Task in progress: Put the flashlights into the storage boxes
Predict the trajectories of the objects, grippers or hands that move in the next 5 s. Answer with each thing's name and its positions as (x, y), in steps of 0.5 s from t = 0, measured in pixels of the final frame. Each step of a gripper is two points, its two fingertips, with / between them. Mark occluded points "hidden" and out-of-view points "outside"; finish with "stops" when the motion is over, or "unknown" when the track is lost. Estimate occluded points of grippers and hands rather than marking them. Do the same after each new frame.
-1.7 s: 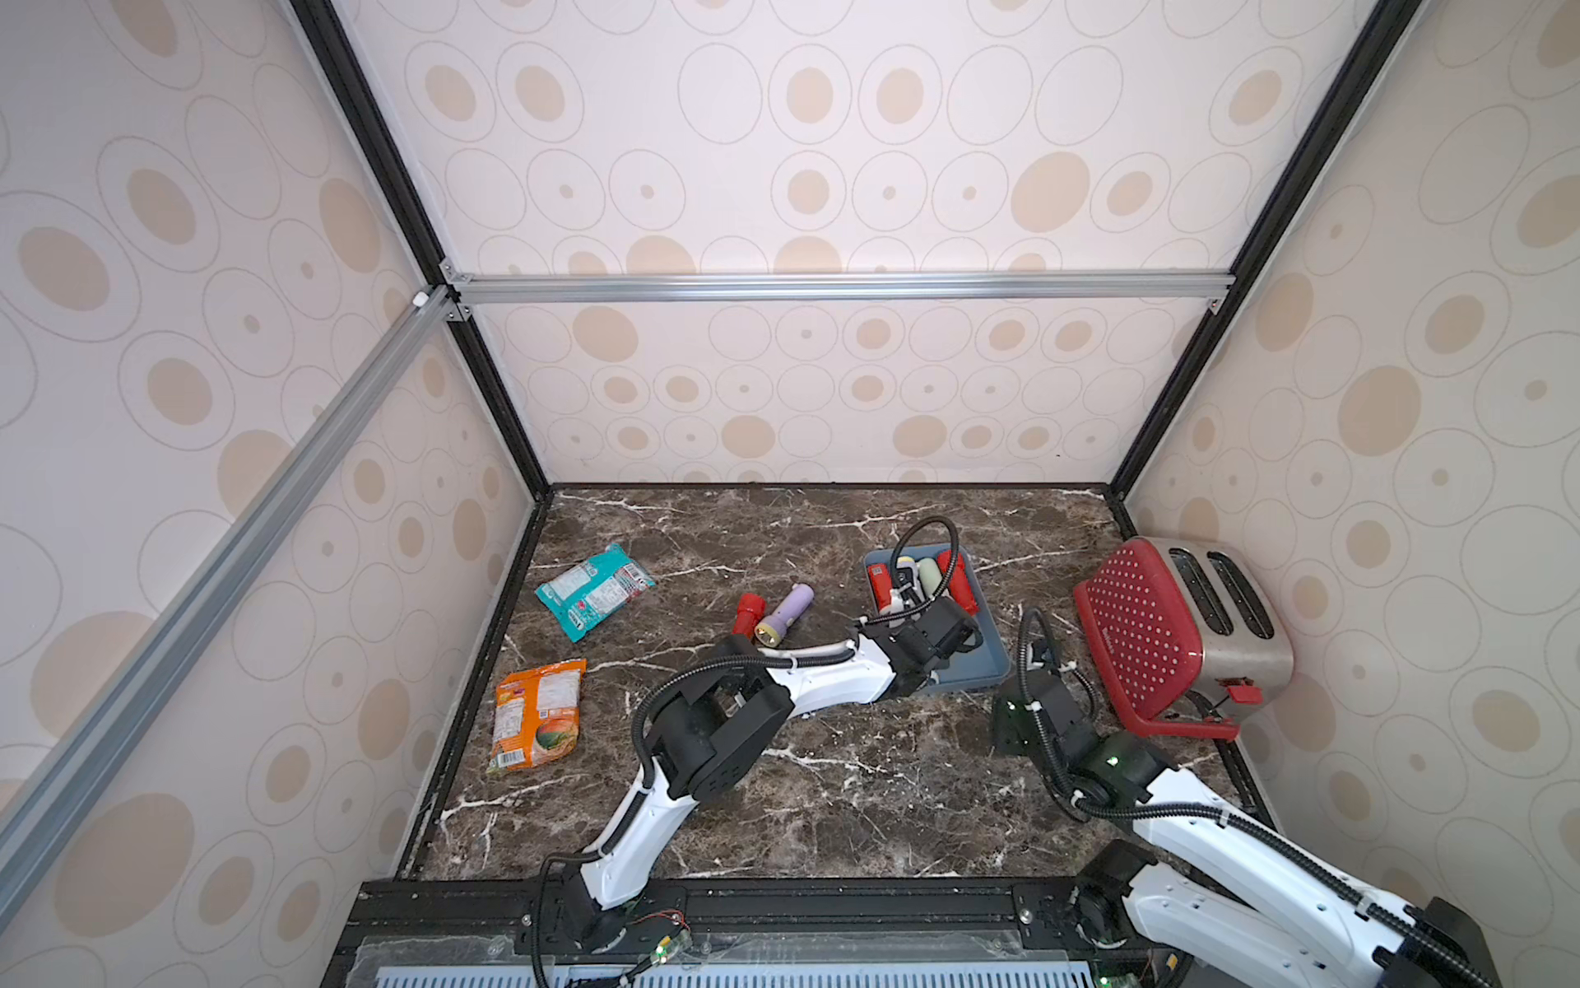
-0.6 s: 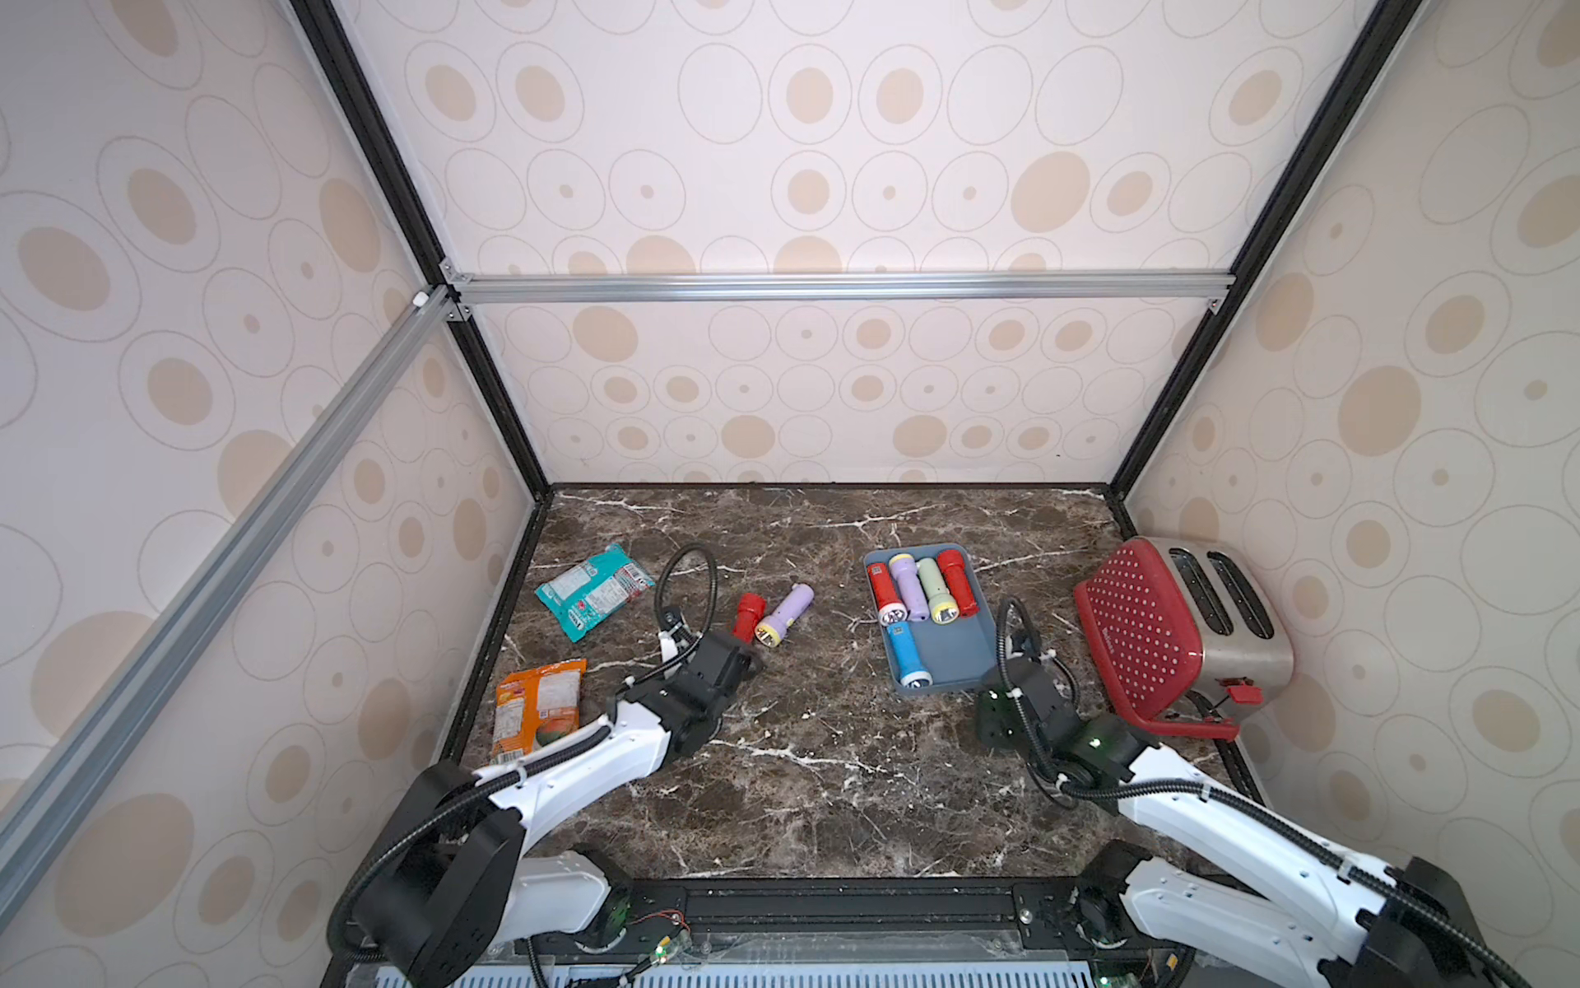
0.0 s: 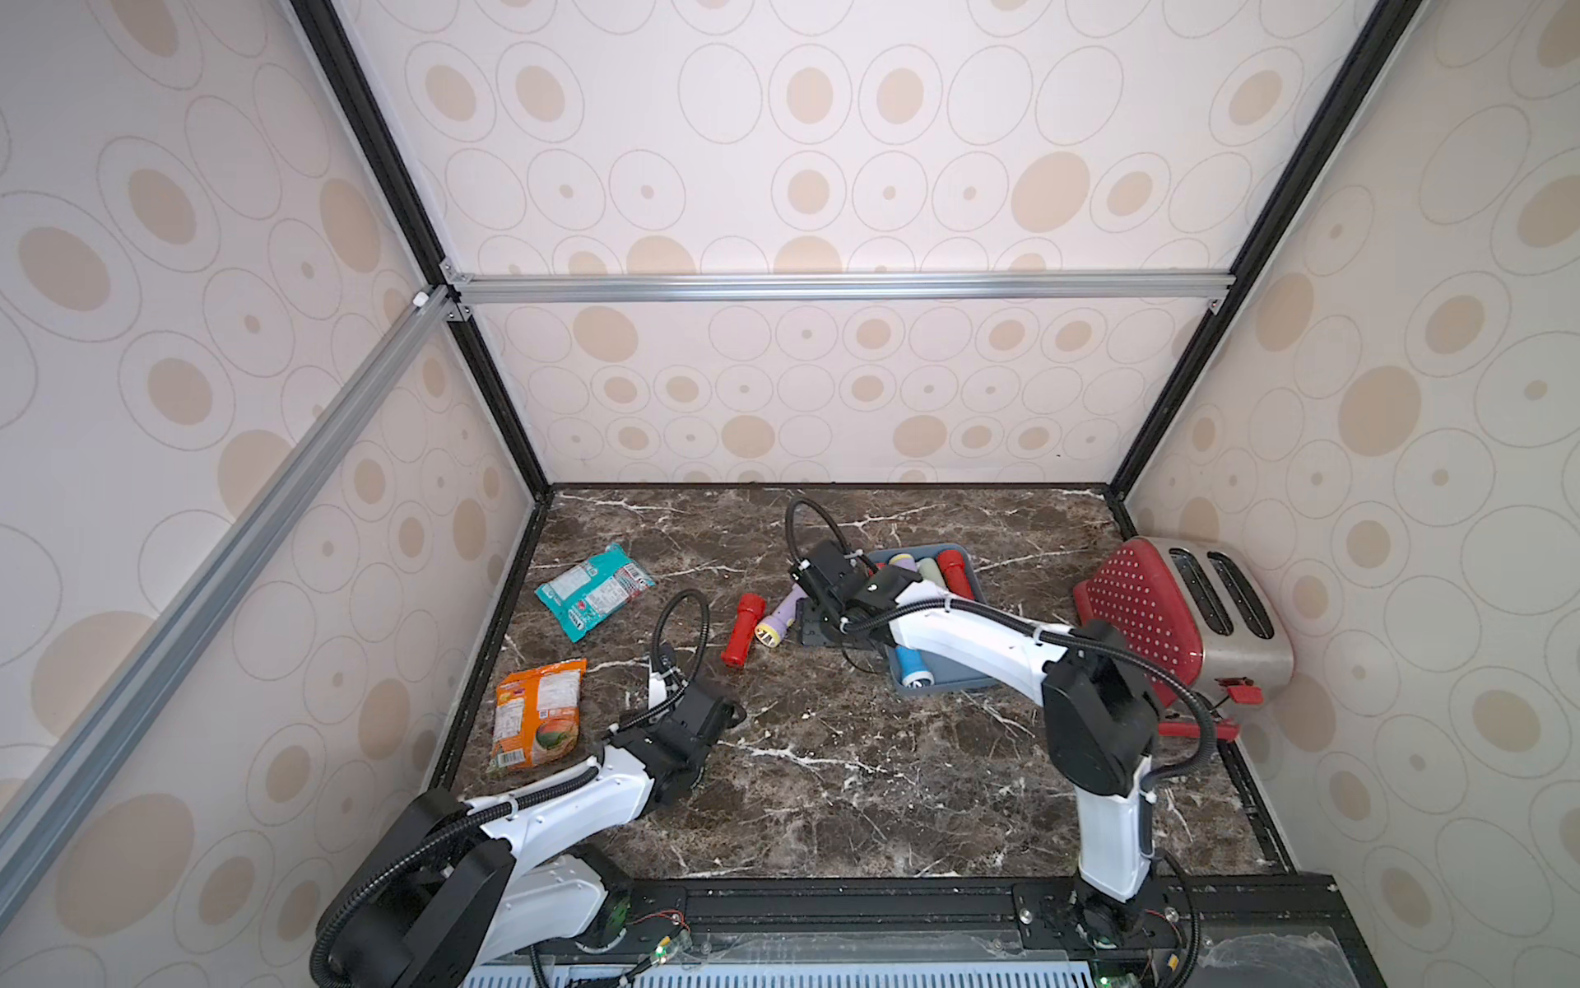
purple flashlight with yellow rim: (785, 615) (781, 613) (780, 613) (784, 615) (793, 619) (905, 604) (939, 638) (939, 645) stops
robot's left gripper: (642, 717)/(694, 704) (654, 709)/(716, 697) (663, 706)/(724, 696) (663, 706)/(724, 696) (663, 706)/(724, 696) (665, 713)/(725, 704) (667, 714)/(728, 705) (668, 712)/(728, 704) (668, 712)/(728, 704) (664, 666)/(726, 652) (705, 609)/(753, 605)
robot's right gripper: (804, 626)/(845, 629) (799, 605)/(831, 623) (788, 600)/(819, 619) (772, 599)/(798, 609) (780, 606)/(798, 611) (876, 584)/(897, 586) (928, 630)/(947, 631) (921, 629)/(939, 630) (920, 630)/(938, 631) (912, 635)/(937, 635) (939, 637)/(968, 639)

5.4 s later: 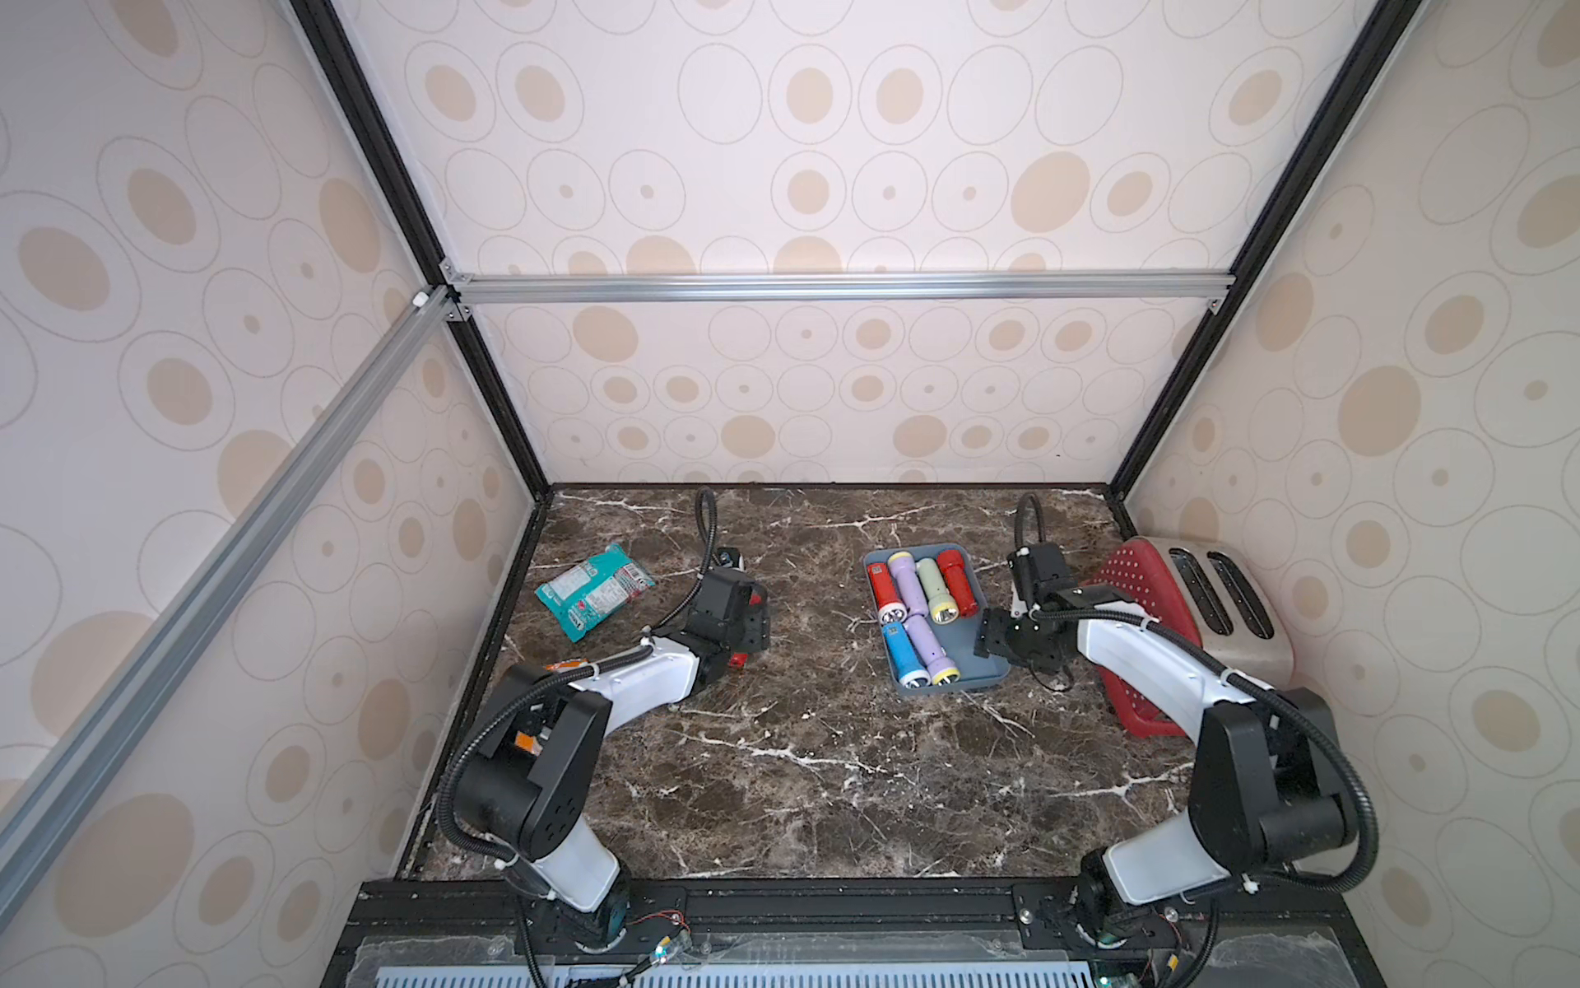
purple flashlight with yellow rim: (931, 650) (926, 647) (902, 642) (891, 640) (891, 640) (891, 640) hidden hidden (891, 640) stops
red flashlight: (743, 630) (746, 630) (747, 632) (749, 634) (816, 624) (887, 613) (910, 619) (915, 622) (928, 634) (935, 639) (941, 642)
blue flashlight: (904, 652) (899, 650) (875, 641) (864, 637) hidden hidden (864, 637) stops
robot's left gripper: (722, 615)/(764, 615) (730, 639)/(767, 638) (740, 637)/(769, 636) (747, 644)/(766, 642) (799, 636)/(817, 631) (922, 622)/(939, 615) (914, 637)/(930, 629) (921, 636)/(937, 627) (930, 649)/(947, 641) stops
robot's right gripper: (977, 644)/(1019, 656) (954, 656)/(994, 668) (920, 664)/(960, 672) (966, 694)/(1009, 703) (982, 699)/(1027, 708) (988, 689)/(1035, 699) stops

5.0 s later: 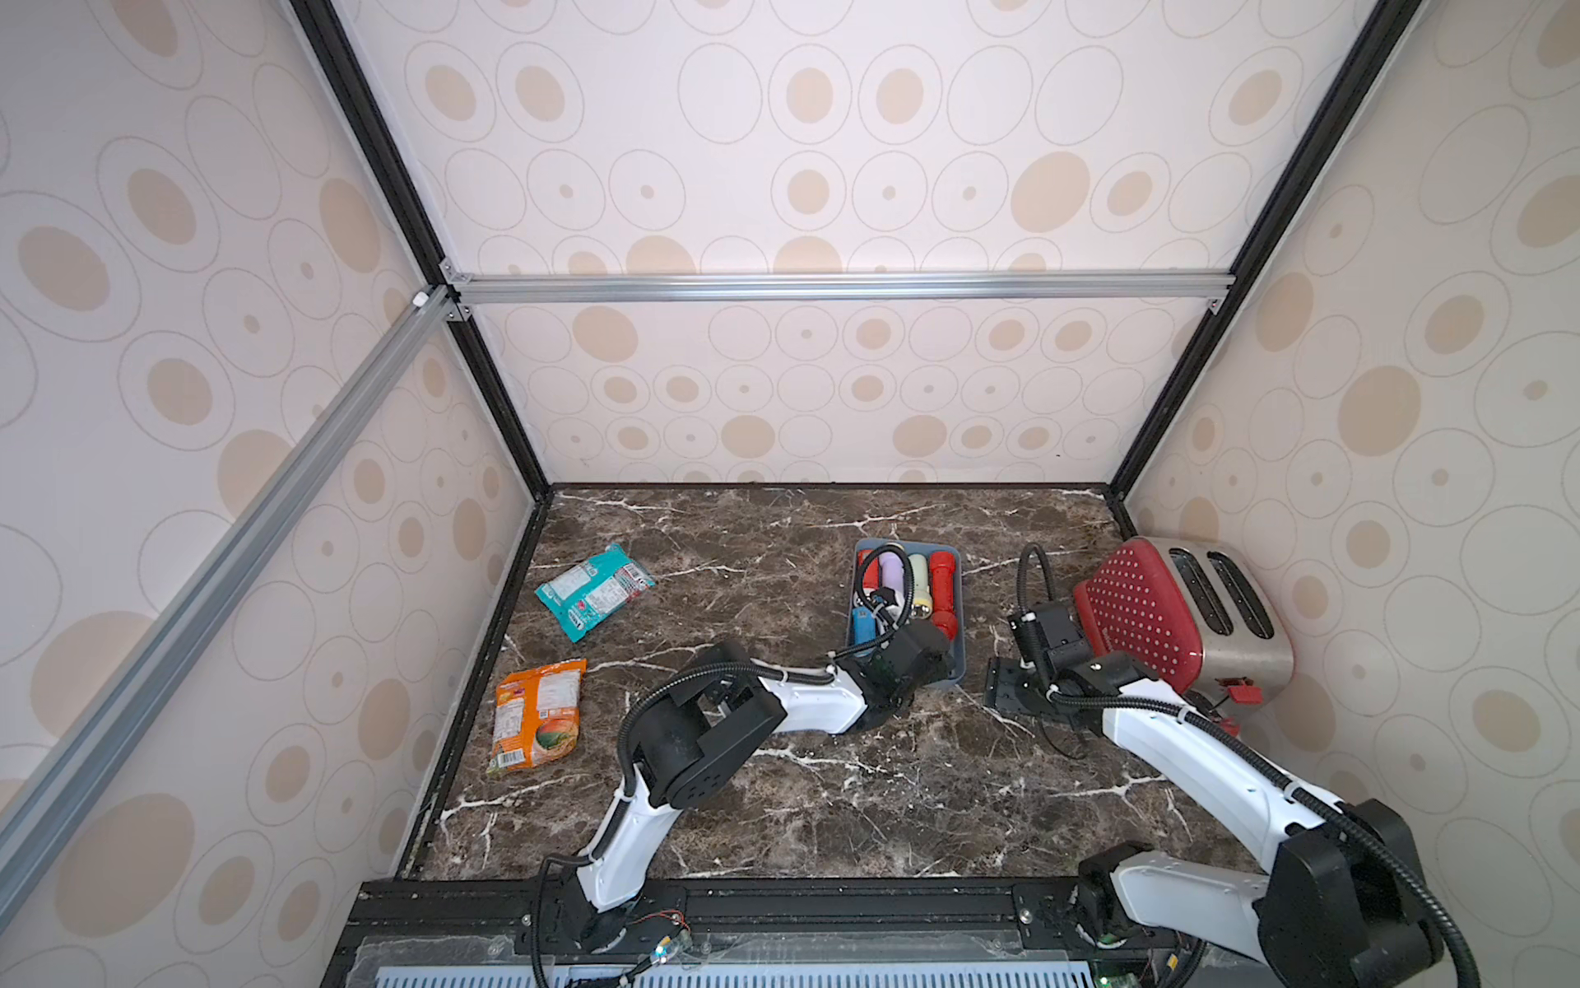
robot's left gripper: (923, 651)/(944, 642) (897, 641)/(919, 633) (708, 671)/(735, 659) (668, 697)/(700, 687) (649, 706)/(709, 691) (658, 709)/(717, 696) (658, 707)/(718, 695) (646, 692)/(707, 678) (630, 641)/(682, 644) (605, 628)/(670, 623) (577, 642)/(643, 631)
robot's right gripper: (989, 684)/(1036, 694) (981, 676)/(1025, 686) (917, 657)/(958, 664) (915, 650)/(956, 657) (1005, 621)/(1062, 619) (1025, 617)/(1078, 620) stops

